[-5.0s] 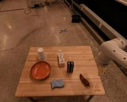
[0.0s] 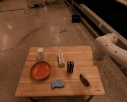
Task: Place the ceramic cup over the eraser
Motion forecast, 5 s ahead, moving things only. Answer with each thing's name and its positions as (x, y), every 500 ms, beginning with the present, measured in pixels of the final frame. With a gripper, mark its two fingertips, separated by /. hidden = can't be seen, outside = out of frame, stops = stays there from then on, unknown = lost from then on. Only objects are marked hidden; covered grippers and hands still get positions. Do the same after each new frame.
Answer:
robot's right gripper: (92, 66)/(91, 58) (94, 68)/(92, 60) (92, 65)/(90, 58) (92, 66)/(90, 58) (91, 65)/(89, 57) (91, 64)/(89, 57) (87, 64)/(85, 57) (88, 64)/(85, 57) (88, 62)/(85, 55) (84, 60)/(81, 53) (83, 59)/(80, 52)

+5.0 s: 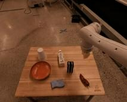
robot's right gripper: (83, 59)/(80, 52) (82, 57)/(79, 51) (76, 56)/(73, 50) (75, 56)/(71, 49) (70, 55)/(67, 49) (71, 55)/(67, 49) (66, 55)/(63, 49) (66, 55)/(62, 49) (60, 55)/(56, 50) (61, 54)/(57, 49) (63, 55)/(59, 49)

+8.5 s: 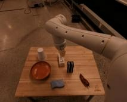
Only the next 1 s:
robot's right gripper: (63, 59)/(59, 52) (62, 57)/(60, 53) (59, 58)/(55, 52)

